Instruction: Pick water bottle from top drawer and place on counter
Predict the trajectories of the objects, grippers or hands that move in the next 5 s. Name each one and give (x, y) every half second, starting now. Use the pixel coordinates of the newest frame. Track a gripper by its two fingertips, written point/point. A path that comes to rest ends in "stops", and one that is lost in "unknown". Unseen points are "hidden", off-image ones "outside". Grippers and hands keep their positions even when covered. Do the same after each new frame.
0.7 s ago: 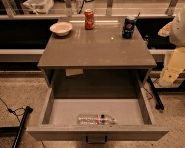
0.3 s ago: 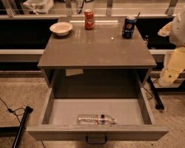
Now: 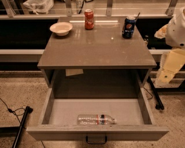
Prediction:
clear plastic water bottle: (96, 120) (96, 120) (96, 120) (96, 120) (96, 120) (96, 120) (96, 119) (97, 119) (96, 118) (96, 117) (97, 110)
robot gripper with yellow fingers: (161, 84)/(156, 36) (140, 96)/(140, 53) (129, 104)/(131, 63) (119, 107)/(118, 74) (112, 114)/(110, 85) (107, 122)/(107, 95) (106, 122)/(106, 102) (105, 123)/(105, 109) (104, 123)/(104, 111) (103, 123)/(103, 112) (104, 116)/(104, 105)

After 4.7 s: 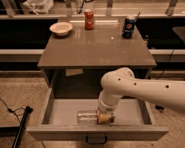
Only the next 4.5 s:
clear plastic water bottle: (96, 117) (98, 106) (100, 95) (100, 83) (98, 67) (96, 50) (95, 46) (95, 49) (95, 48) (94, 46)
robot gripper with yellow fingers: (102, 123)/(103, 112) (104, 112)/(104, 101) (106, 102)/(106, 90) (107, 89)/(106, 77) (104, 72)/(104, 62) (101, 55)/(102, 46) (100, 51)/(101, 42) (100, 53)/(100, 45) (99, 53)/(100, 44) (100, 57)/(101, 38)

